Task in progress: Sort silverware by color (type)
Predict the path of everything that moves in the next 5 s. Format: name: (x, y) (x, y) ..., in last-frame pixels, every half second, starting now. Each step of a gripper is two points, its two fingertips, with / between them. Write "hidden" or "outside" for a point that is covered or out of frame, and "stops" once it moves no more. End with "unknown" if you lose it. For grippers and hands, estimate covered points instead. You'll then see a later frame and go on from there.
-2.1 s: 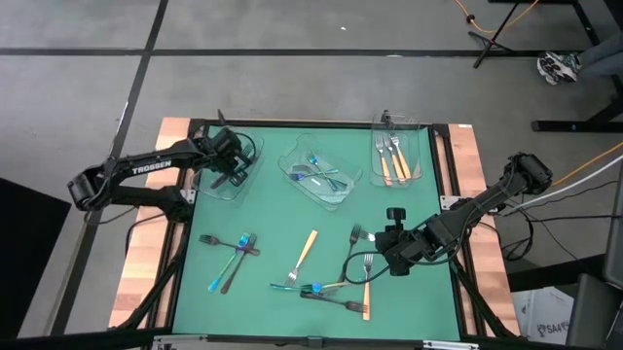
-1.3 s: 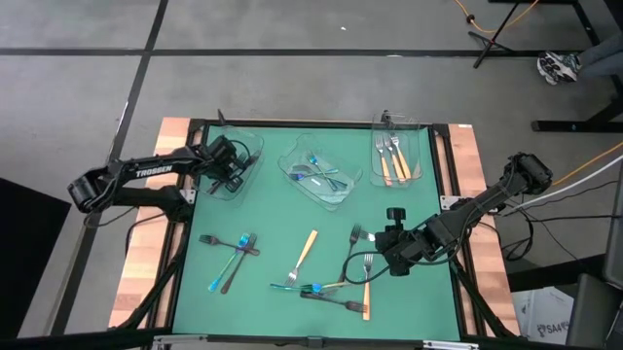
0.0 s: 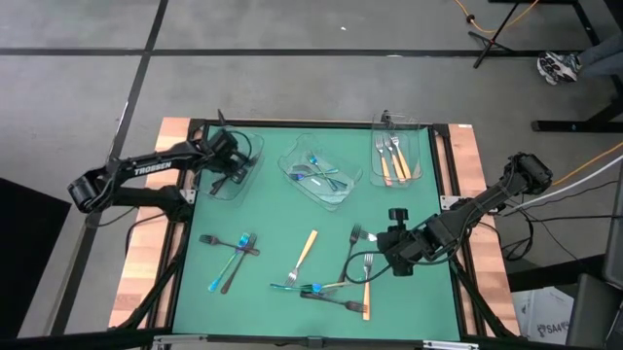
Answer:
wooden-handled fork: (390, 239) (390, 239) (390, 239) (390, 239) (390, 238) (390, 237) (395, 231) (392, 212) (394, 170) (398, 132) (397, 142)
robot's left gripper: (232, 164)/(236, 167) (251, 149)/(255, 152) (269, 162)/(272, 165) (272, 173)/(274, 177) (272, 175)/(275, 179) (272, 177)/(275, 181) (276, 185)/(278, 190) (276, 193)/(278, 198) stops
robot's right gripper: (384, 245)/(384, 240) (394, 239)/(394, 234) (393, 244)/(393, 238) (387, 242)/(387, 237) (387, 237)/(388, 233) (388, 236)/(388, 235) (391, 234)/(391, 233) (390, 217)/(390, 216) (385, 169)/(386, 168) (396, 129)/(397, 128) (392, 141)/(392, 141)

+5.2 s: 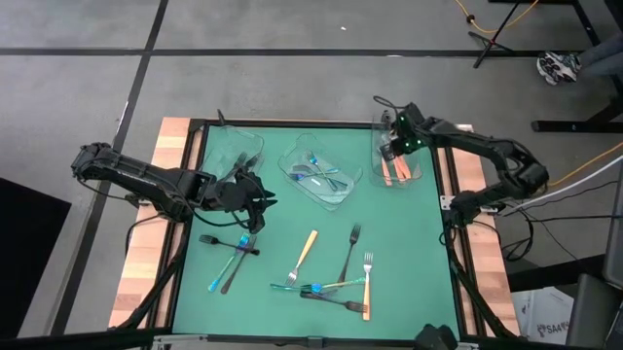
robot's left gripper: (275, 196)/(277, 201) (275, 196)/(277, 201) (275, 196)/(277, 201) (275, 196)/(277, 201) (272, 199)/(275, 203) (253, 218)/(257, 219) (228, 238)/(234, 238) (223, 248)/(229, 247) (224, 248)/(230, 247) (228, 245)/(234, 244) (229, 245)/(234, 243)
robot's right gripper: (391, 149)/(392, 149) (390, 156)/(391, 156) (391, 156)/(391, 156) (389, 158)/(394, 155) (390, 152)/(395, 150) (389, 142)/(393, 139) (374, 161)/(378, 156) (368, 174)/(372, 168) stops

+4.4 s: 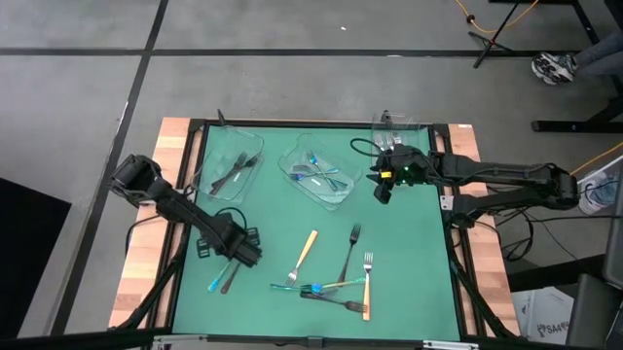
robot's left gripper: (228, 245)/(233, 244) (229, 245)/(234, 244) (226, 248)/(232, 247) (226, 250)/(231, 249) (226, 250)/(232, 249) (225, 253)/(230, 252) (223, 258)/(228, 257) (219, 266)/(225, 266) (219, 264)/(224, 264) (216, 264)/(222, 263) (214, 263)/(219, 263)

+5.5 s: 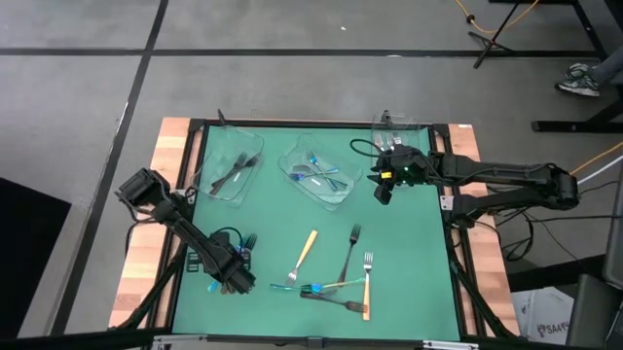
black fork: (225, 264) (224, 266) (233, 249) (243, 228) (254, 206) (244, 193) (233, 180) (225, 171) (224, 173) stops
robot's left gripper: (215, 262)/(221, 262) (219, 261)/(220, 261) (221, 259)/(221, 259) (244, 249)/(244, 249) (258, 212)/(259, 212) (249, 158)/(249, 159) (233, 150)/(234, 150) (225, 166)/(226, 166) (225, 170)/(225, 170) (223, 174)/(223, 174) (221, 174)/(223, 175)

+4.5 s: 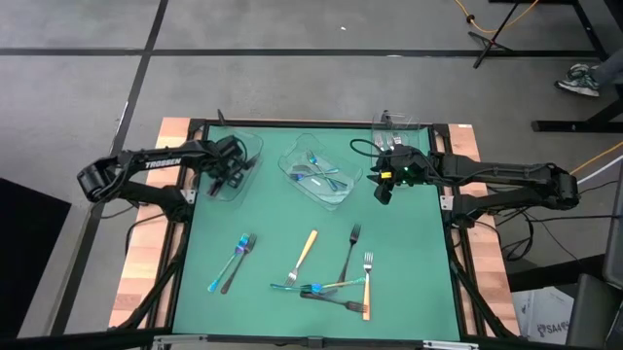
robot's left gripper: (223, 174)/(223, 174) (221, 174)/(223, 175) (220, 173)/(224, 176) (220, 173)/(224, 175) (227, 163)/(232, 165) (245, 149)/(249, 152) (261, 170)/(265, 173) (254, 208)/(257, 212) (237, 250)/(242, 253) (231, 258)/(236, 261) (231, 256)/(235, 260)

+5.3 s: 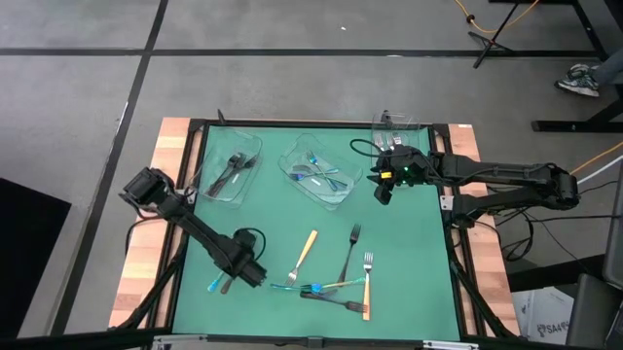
iridescent blue fork: (229, 262) (229, 263) (233, 262) (252, 243) (280, 216) (294, 200) (299, 194) (303, 193) stops
robot's left gripper: (231, 257)/(235, 260) (232, 258)/(234, 259) (234, 257)/(234, 258) (257, 240)/(258, 240) (293, 208)/(294, 208) (303, 190)/(303, 190) (304, 184)/(304, 184) (306, 181)/(307, 181) stops
robot's right gripper: (368, 176)/(371, 170) (368, 176)/(371, 170) (368, 176)/(371, 170) (363, 180)/(366, 174) (342, 191)/(343, 185) (319, 206)/(320, 199) (313, 196)/(315, 189) stops

